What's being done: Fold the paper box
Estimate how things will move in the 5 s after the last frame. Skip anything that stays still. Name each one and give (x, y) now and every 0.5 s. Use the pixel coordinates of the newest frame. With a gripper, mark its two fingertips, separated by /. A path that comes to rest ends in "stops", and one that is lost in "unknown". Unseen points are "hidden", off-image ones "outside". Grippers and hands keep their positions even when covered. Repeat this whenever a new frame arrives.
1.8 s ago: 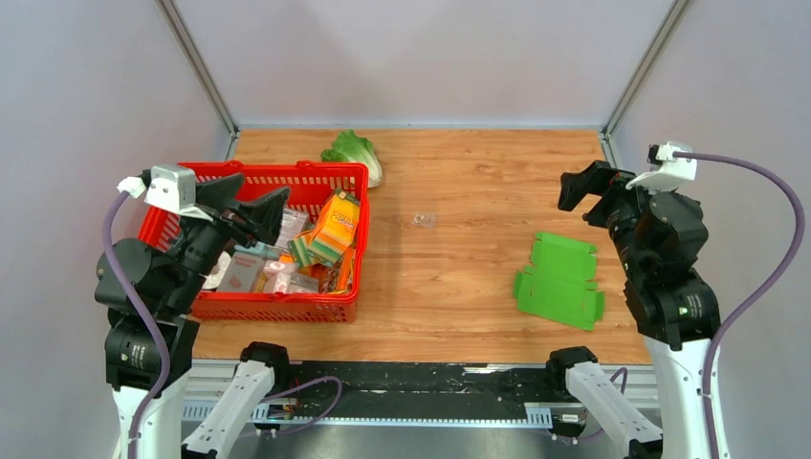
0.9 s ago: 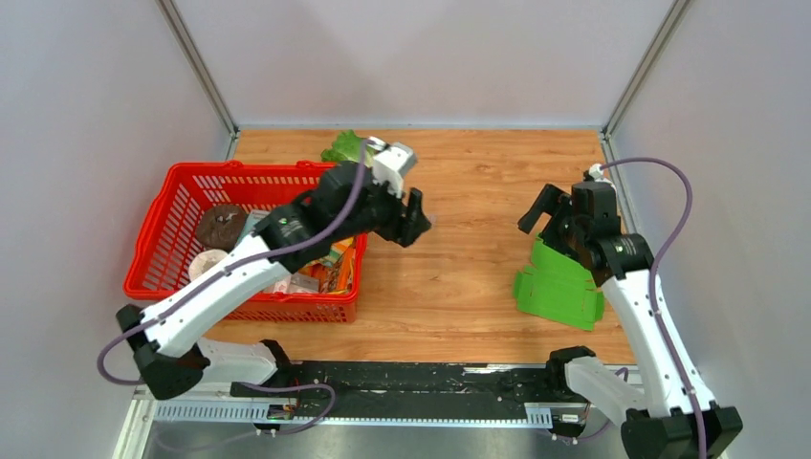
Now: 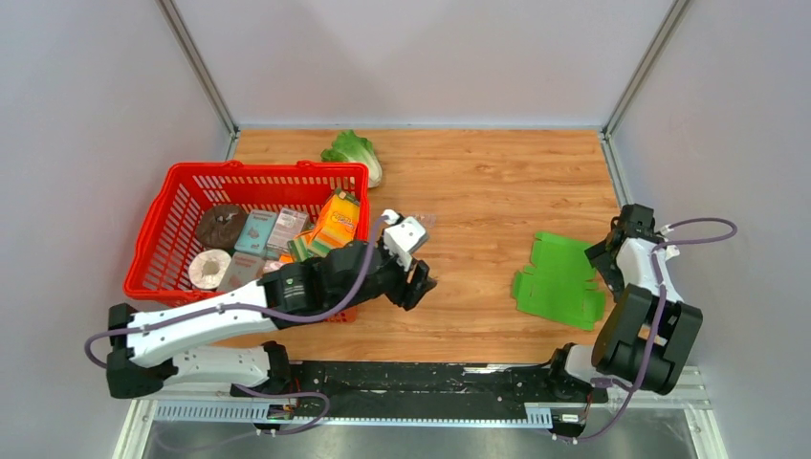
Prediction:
green paper box: (559, 282) (516, 263) (489, 252) (488, 251) (488, 248) (485, 243) (478, 236) (483, 204) (482, 190) stops
robot's left gripper: (418, 262)/(436, 281) (391, 260)/(411, 279) (401, 269)/(420, 288) (415, 272)/(433, 290) (419, 272)/(436, 289) (422, 264)/(440, 281) (420, 261)/(439, 277) (401, 231)/(430, 238) (422, 222)/(441, 218) (442, 214)/(453, 208) (425, 214)/(436, 210)
robot's right gripper: (595, 267)/(617, 298) (540, 261)/(565, 287) (491, 265)/(517, 284) (483, 271)/(496, 286) (485, 276)/(488, 284) (484, 269)/(488, 280) (478, 270)/(478, 270) (483, 239)/(483, 239) (483, 234)/(483, 234) stops

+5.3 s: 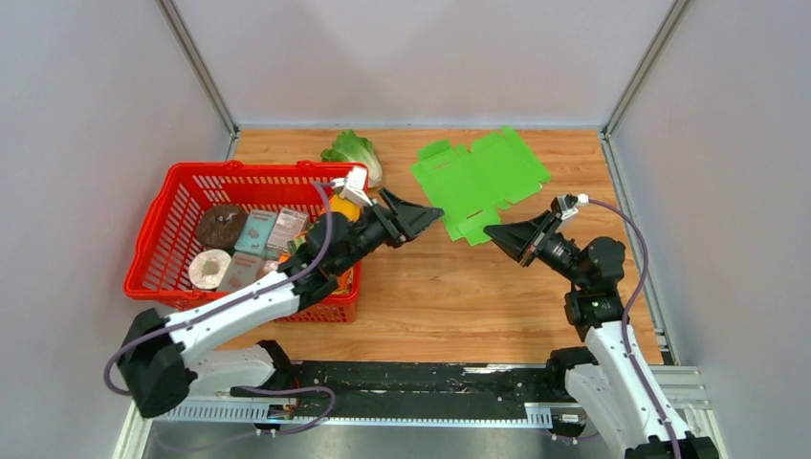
green paper box: (479, 181) (474, 187) (457, 211) (441, 257) (447, 289) (445, 303) (456, 277) (472, 262) (469, 260) (456, 260) (443, 293)
robot's left gripper: (428, 216)/(441, 210) (453, 208)/(455, 208) (430, 223)/(430, 223) (408, 271)/(408, 271) (407, 293)/(407, 293) (403, 297)/(403, 297) (387, 244)/(403, 259) (408, 235)/(419, 241) (418, 237)/(422, 240) (410, 246)/(410, 246) (401, 276)/(401, 276)
robot's right gripper: (486, 226)/(486, 226) (485, 229)/(485, 230) (495, 223)/(516, 237) (446, 230)/(475, 211) (442, 257)/(450, 241) (446, 255)/(446, 255) (482, 231)/(482, 231) (504, 224)/(504, 224) (511, 223)/(511, 223) (484, 230)/(514, 216) (450, 251)/(462, 233)

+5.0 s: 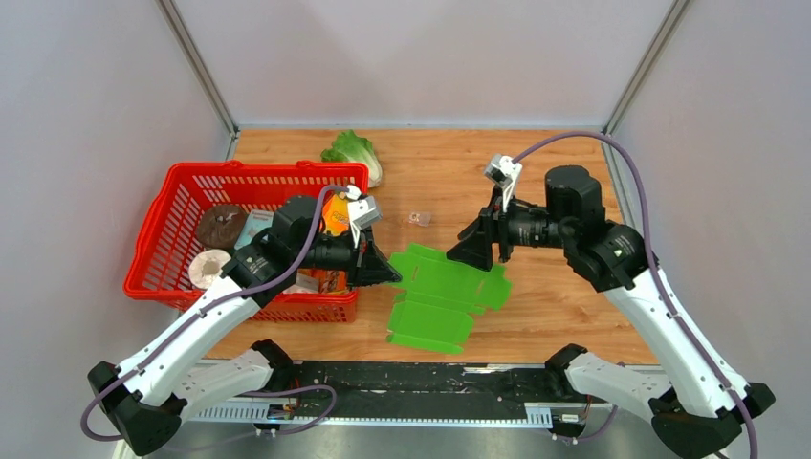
green paper box: (442, 295) (444, 301) (451, 291) (454, 276) stops
robot's left gripper: (401, 277)/(401, 277) (401, 282)/(401, 282) (388, 221)/(399, 235) (440, 203)/(451, 216) (448, 210)/(453, 216) (456, 222)/(460, 228) (460, 240)/(465, 248) (442, 195)/(459, 217) (454, 211)/(463, 222) (460, 223)/(467, 230) (433, 231)/(442, 242)
robot's right gripper: (449, 253)/(459, 236) (433, 270)/(435, 263) (448, 253)/(448, 253) (459, 240)/(459, 240) (456, 237)/(456, 237) (453, 235)/(453, 235) (452, 234)/(452, 234) (452, 235)/(452, 235) (453, 235)/(453, 235) (452, 235)/(452, 235) (460, 238)/(460, 238)

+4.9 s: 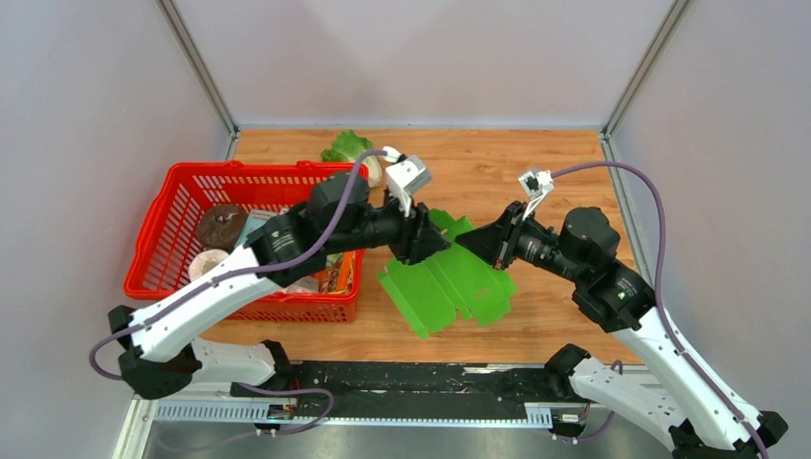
green paper box: (447, 275) (458, 273) (458, 272) (456, 272) (456, 273) (457, 281) (462, 294) (460, 304) (459, 304) (455, 296) (449, 285)
robot's left gripper: (442, 231)/(451, 243) (400, 226)/(417, 243) (417, 237)/(431, 254) (421, 238)/(436, 256) (434, 250)/(439, 256) (439, 256)/(448, 268) (427, 241)/(438, 254) (438, 243)/(448, 253) (442, 246)/(449, 254) (447, 247)/(447, 247) (425, 238)/(425, 238)
robot's right gripper: (457, 237)/(457, 237) (474, 238)/(474, 238) (470, 236)/(470, 236) (469, 237)/(469, 237) (468, 236)/(468, 236) (465, 242)/(465, 242) (462, 260)/(462, 260) (456, 266)/(456, 266) (453, 266)/(453, 266) (449, 269)/(462, 261) (472, 232)/(504, 252)

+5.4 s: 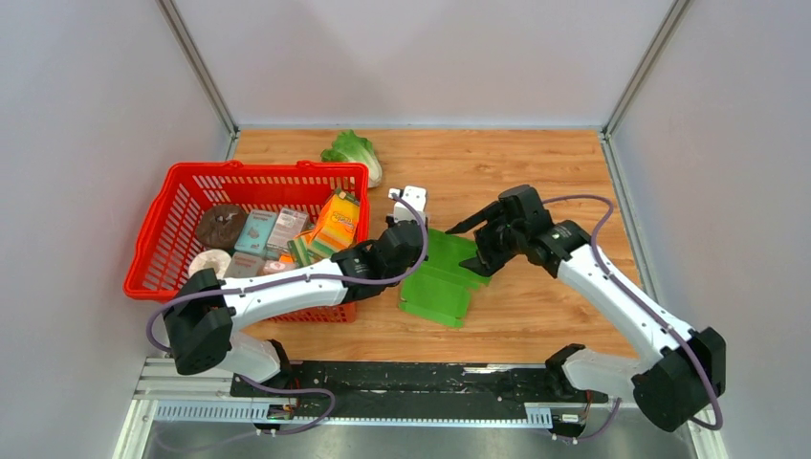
green paper box: (445, 275) (452, 265) (454, 261) (455, 263) (454, 265) (462, 277) (474, 275) (478, 265) (481, 261) (489, 262) (510, 265)
robot's left gripper: (422, 229)/(422, 229) (423, 227)/(423, 227) (422, 226)/(422, 226) (423, 228)/(423, 228) (423, 229)/(423, 229) (419, 246)/(435, 252) (428, 254)/(433, 258) (429, 253)/(436, 260) (428, 254)/(434, 261) (431, 247)/(438, 256) (467, 229)/(474, 237)
robot's right gripper: (449, 232)/(461, 260) (444, 228)/(450, 251) (457, 219)/(460, 239) (451, 218)/(453, 232) (450, 222)/(450, 225) (453, 238)/(453, 238) (459, 240)/(459, 240) (464, 237)/(464, 237) (467, 239)/(467, 239) (474, 239)/(474, 239) (502, 239)/(502, 239)

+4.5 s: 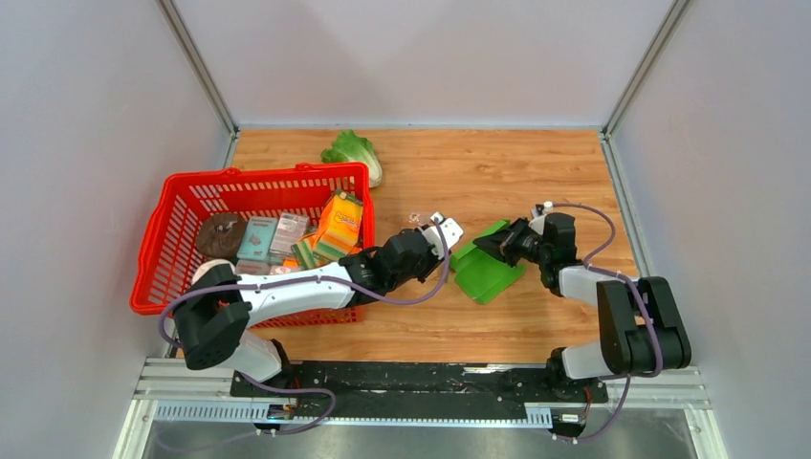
green paper box: (489, 262) (512, 265) (517, 267) (519, 267) (518, 265) (519, 266) (521, 267) (522, 265) (524, 266) stops
robot's left gripper: (431, 247)/(438, 256) (468, 231)/(475, 239) (470, 261)/(475, 268) (477, 265)/(481, 273) (480, 259)/(484, 264) (473, 267)/(480, 275) (477, 260)/(483, 268) (486, 262)/(490, 268) stops
robot's right gripper: (475, 239)/(475, 239) (503, 239)/(503, 239) (513, 244)/(513, 244) stops

